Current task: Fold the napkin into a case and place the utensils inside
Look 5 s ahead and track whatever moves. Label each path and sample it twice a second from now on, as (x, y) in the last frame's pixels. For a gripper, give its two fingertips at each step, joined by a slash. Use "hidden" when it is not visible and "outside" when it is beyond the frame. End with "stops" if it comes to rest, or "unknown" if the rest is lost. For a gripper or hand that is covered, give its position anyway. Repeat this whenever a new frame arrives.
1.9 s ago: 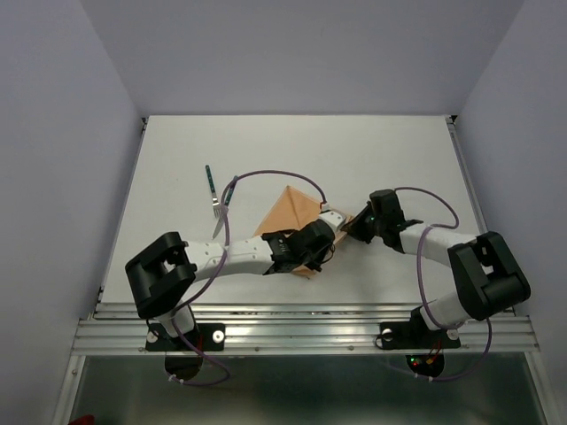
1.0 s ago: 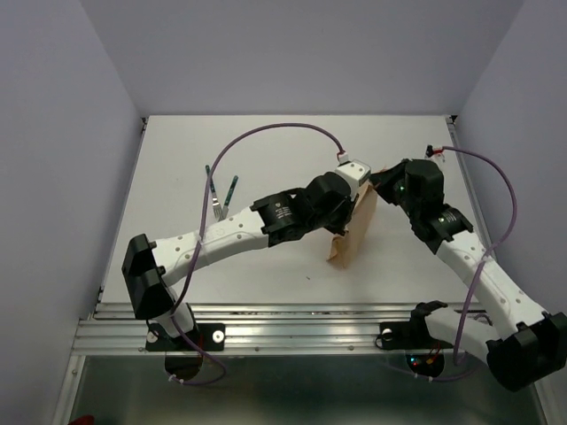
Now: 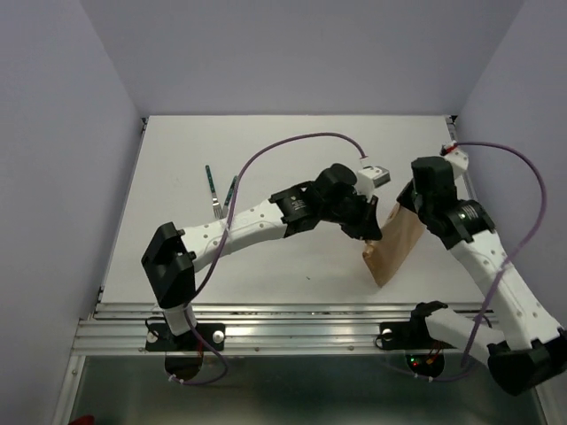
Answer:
peach cloth napkin: (392, 243) (372, 242) (355, 242) (351, 242) (349, 242) (349, 240) (348, 237) (348, 234) (348, 232) (347, 232) (342, 234)
robot's left gripper: (382, 238)/(382, 238) (334, 231)/(334, 231) (324, 236)/(324, 236) (317, 240)/(317, 240) (311, 242)/(311, 242) (304, 247)/(313, 249) (287, 249)/(305, 251) (286, 238)/(292, 238) (305, 232)/(305, 232) (302, 241)/(302, 241) (296, 232)/(296, 232)
robot's right gripper: (406, 189)/(406, 189) (355, 197)/(355, 197) (344, 196)/(344, 196) (333, 200)/(333, 200) (328, 204)/(328, 204) (326, 204)/(326, 204) (321, 199)/(333, 200) (324, 172)/(345, 178) (381, 216)/(381, 216) (375, 227)/(375, 227) (373, 218)/(373, 218)

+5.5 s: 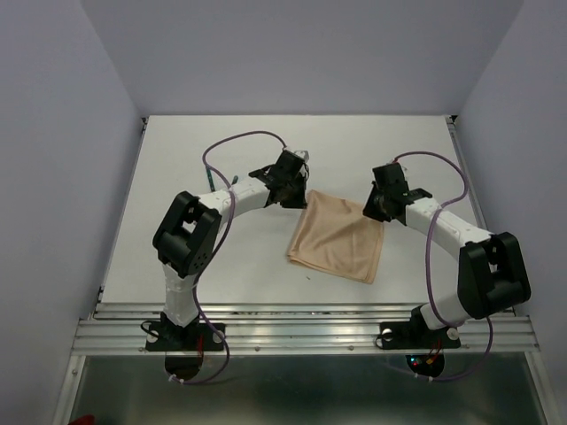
peach cloth napkin: (338, 236) (338, 237) (338, 237) (340, 243) (342, 247) stops
robot's left gripper: (305, 206)/(305, 206) (302, 204)/(302, 204) (306, 206)/(306, 206) (298, 225)/(298, 225) (295, 218)/(295, 218) (296, 218)/(296, 218) (297, 217)/(297, 217) (298, 217)/(298, 217) (298, 216)/(298, 216) (298, 216)/(298, 216) (291, 213)/(297, 212)
robot's right gripper: (365, 213)/(366, 213) (342, 223)/(344, 224) (335, 244)/(341, 246) (363, 243)/(369, 245) (345, 231)/(353, 232) (315, 245)/(325, 245) (300, 258)/(311, 257) (304, 259)/(304, 259) (304, 262)/(304, 262) (304, 262)/(304, 262) (308, 243)/(318, 244)

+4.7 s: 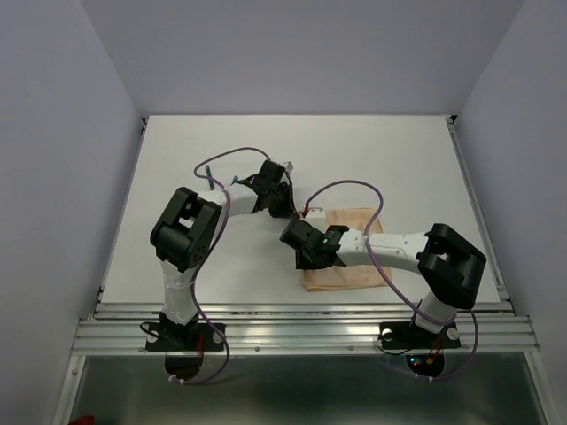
robot's left gripper: (297, 216)/(297, 216) (284, 208)/(303, 206) (290, 221)/(305, 218) (299, 221)/(299, 221) (297, 217)/(297, 217) (299, 211)/(299, 211) (295, 209)/(298, 209) (294, 197)/(294, 197) (297, 235)/(297, 235) (287, 252)/(311, 259) (298, 268)/(303, 270)
robot's right gripper: (301, 261)/(310, 261) (344, 217)/(354, 221) (387, 217)/(392, 220) (383, 219)/(383, 219) (385, 212)/(385, 212) (375, 211)/(375, 211) stops

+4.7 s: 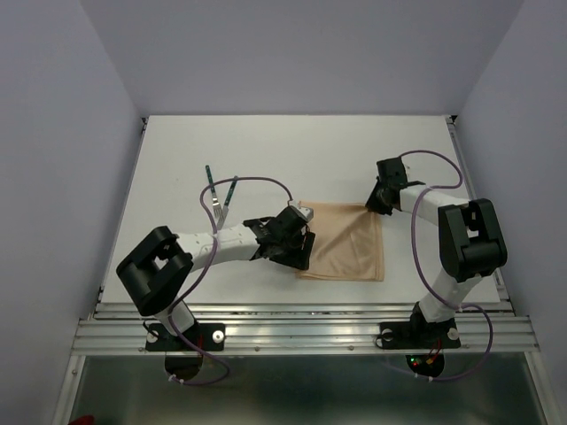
robot's left gripper: (290, 262)/(308, 267) (303, 270)/(303, 270) (294, 268)/(305, 271) (274, 258)/(291, 261) (265, 228)/(281, 227) (264, 219)/(279, 218) (333, 208)/(333, 208) (352, 212)/(352, 212) (352, 215)/(352, 215) (351, 212)/(351, 212) (348, 209)/(348, 209)
robot's right gripper: (372, 208)/(372, 208) (372, 209)/(372, 209) (372, 206)/(372, 206) (374, 201)/(374, 201) (339, 237)/(339, 237) (365, 227)/(368, 227) (379, 216)/(389, 220) (372, 210)/(385, 215) (370, 208)/(381, 212) stops

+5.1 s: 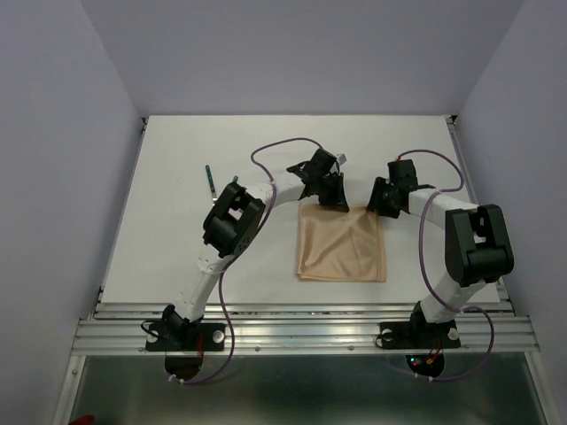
robot's right gripper: (368, 209)/(380, 212) (372, 208)/(372, 208) (368, 205)/(368, 205) (350, 205)/(350, 205) (353, 204)/(353, 204) (367, 197)/(378, 202) (367, 202)/(379, 206) (362, 209)/(378, 212) (360, 213)/(376, 215) (367, 209)/(367, 210) (365, 206)/(365, 206)

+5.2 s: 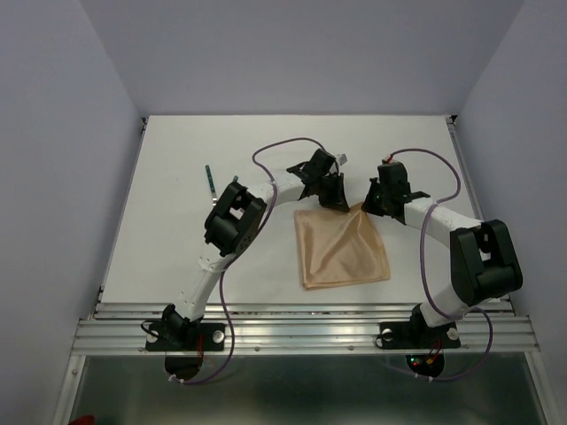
peach cloth napkin: (340, 248) (338, 250) (335, 248) (332, 246) (330, 244) (330, 245) (330, 245) (329, 245) (329, 243) (329, 242) (319, 236)
robot's left gripper: (348, 210)/(348, 210) (348, 210)/(348, 210) (347, 208)/(347, 208) (338, 208)/(338, 208) (325, 211)/(325, 211) (326, 212)/(326, 212) (326, 212)/(326, 212) (326, 212)/(326, 212) (318, 220)/(318, 220) (310, 229)/(310, 229) (306, 213)/(306, 213)
robot's right gripper: (361, 207)/(361, 207) (348, 209)/(348, 209) (342, 213)/(342, 213) (343, 210)/(343, 210) (343, 210)/(343, 210) (341, 211)/(341, 211) (337, 206)/(337, 206) stops

